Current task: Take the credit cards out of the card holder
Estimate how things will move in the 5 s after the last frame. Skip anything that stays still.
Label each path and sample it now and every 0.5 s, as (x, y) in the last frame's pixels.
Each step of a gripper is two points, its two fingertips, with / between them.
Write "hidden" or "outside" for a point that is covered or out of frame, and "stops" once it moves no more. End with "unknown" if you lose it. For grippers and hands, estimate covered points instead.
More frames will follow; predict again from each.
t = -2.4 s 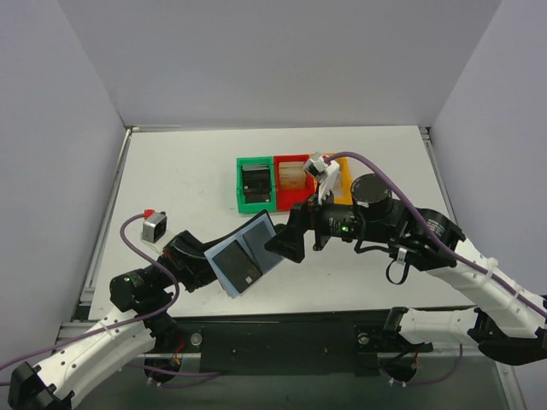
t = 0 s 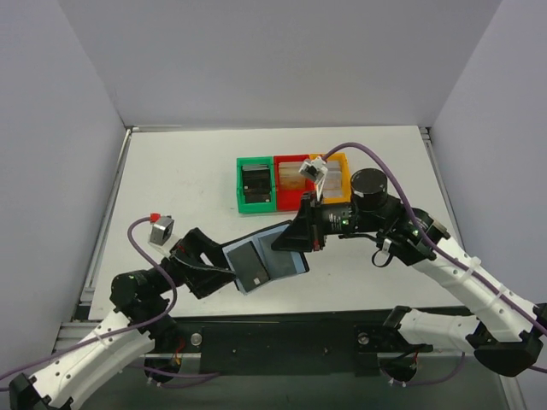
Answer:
blue-lined card holder: (264, 257) (279, 252) (268, 255) (270, 259) (278, 261) stops
black credit card: (249, 266) (266, 258) (257, 260) (261, 261) (269, 261) stops
robot's left gripper: (245, 254)/(238, 271) (215, 241)/(224, 242) (210, 244)/(219, 243) (210, 246)/(220, 244) (211, 246)/(221, 245) (238, 255)/(242, 254) (259, 253)/(259, 253) (265, 260)/(265, 260) (261, 258)/(261, 258) (260, 262)/(260, 262) (260, 263)/(260, 263)
robot's right gripper: (272, 244)/(274, 242) (281, 243)/(284, 241) (270, 248)/(273, 246) (276, 249)/(280, 248) (289, 250)/(306, 249) (279, 249)/(284, 248) (283, 263)/(286, 262) (288, 267)/(291, 267) (285, 265)/(295, 264) (278, 258)/(288, 257) (274, 258)/(284, 258)

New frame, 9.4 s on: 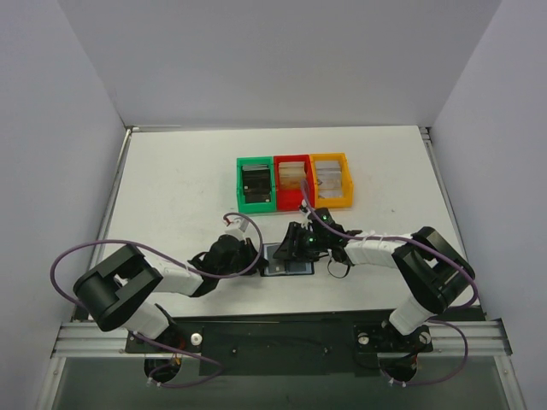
black credit card: (276, 259) (277, 259) (278, 258) (279, 258) (280, 258) (280, 258) (281, 258) (282, 258) (282, 259) (285, 259) (288, 260)
robot's right gripper: (274, 256)/(282, 258) (277, 257)/(283, 259) (280, 257)/(283, 258) (282, 257)/(284, 258) (283, 257)/(285, 258) (284, 257)/(287, 257) (286, 257)/(288, 257) (286, 257)/(288, 258) (287, 257)/(289, 257) (290, 257)/(292, 257) (293, 258)/(295, 259)

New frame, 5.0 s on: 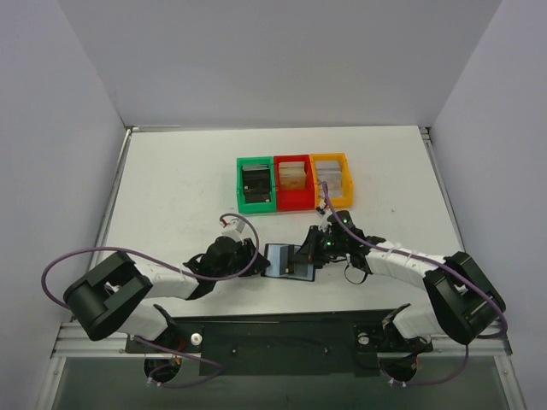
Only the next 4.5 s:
black credit card: (288, 261) (291, 262) (292, 262) (295, 262) (298, 261) (296, 251) (284, 263) (281, 279) (276, 288) (273, 290)
robot's left gripper: (262, 263)/(269, 262) (261, 261)/(269, 260) (277, 262)/(281, 261) (276, 263)/(276, 263) (270, 261)/(270, 261) (261, 249)/(270, 248) (251, 232)/(257, 237) (263, 246)/(262, 256) (267, 256)/(264, 267) (269, 273)/(267, 278)
robot's right gripper: (293, 258)/(295, 259) (297, 261)/(299, 261) (298, 261)/(300, 261) (300, 260)/(302, 260) (303, 260)/(305, 260) (305, 254)/(307, 254) (291, 258)/(292, 257) (289, 278)/(290, 277) (282, 286)/(283, 284) (280, 286)/(281, 284)

